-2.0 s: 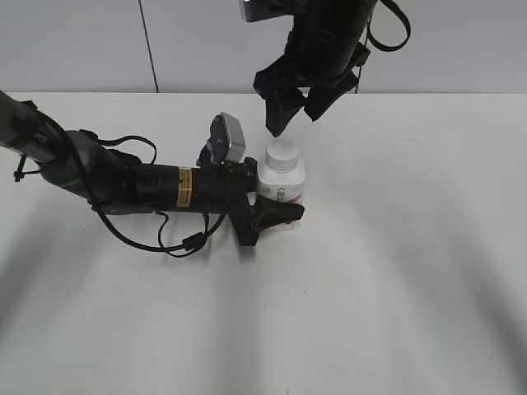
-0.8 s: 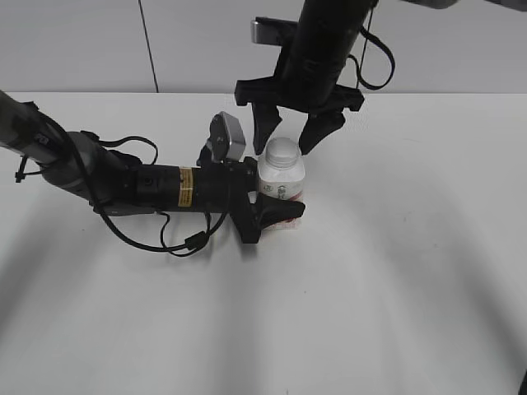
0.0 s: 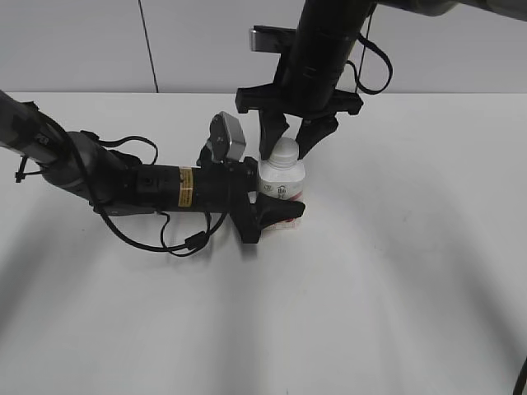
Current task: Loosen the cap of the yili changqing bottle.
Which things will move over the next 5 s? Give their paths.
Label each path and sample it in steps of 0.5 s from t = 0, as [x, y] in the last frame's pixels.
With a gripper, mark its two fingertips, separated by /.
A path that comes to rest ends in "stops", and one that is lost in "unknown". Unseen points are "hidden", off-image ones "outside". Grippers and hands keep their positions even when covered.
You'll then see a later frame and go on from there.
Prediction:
white bottle cap: [282, 151] [282, 151] [284, 146] [286, 140] [318, 131] [383, 116] [453, 139] [464, 177] [469, 205] [465, 209] [465, 209]
robot's right gripper: [266, 155]/[295, 154] [272, 163]/[286, 147] [280, 166]/[279, 144] [284, 160]/[281, 138] [286, 138]/[289, 116] [326, 109]/[349, 101] [436, 147]/[461, 147] [449, 198]/[475, 199] [453, 203]/[479, 204] [446, 201]/[485, 203] [447, 185]/[486, 187]

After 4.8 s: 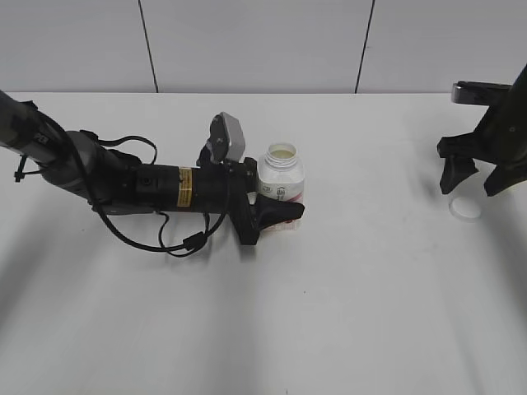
robot's left gripper: [295, 189]/[302, 209] [296, 185]/[304, 210] [298, 169]/[308, 196] [303, 145]/[312, 172] [283, 63]/[298, 87] [105, 29]/[143, 46] [93, 93]/[134, 94] [15, 118]/[61, 121] [9, 104]/[57, 104] outside outside
robot's right gripper: [446, 190]/[485, 192] [448, 183]/[487, 184] [448, 183]/[488, 184] [452, 170]/[492, 172] [456, 150]/[497, 152] [462, 119]/[503, 120] [468, 117]/[510, 119] [475, 93]/[519, 96] outside outside outside

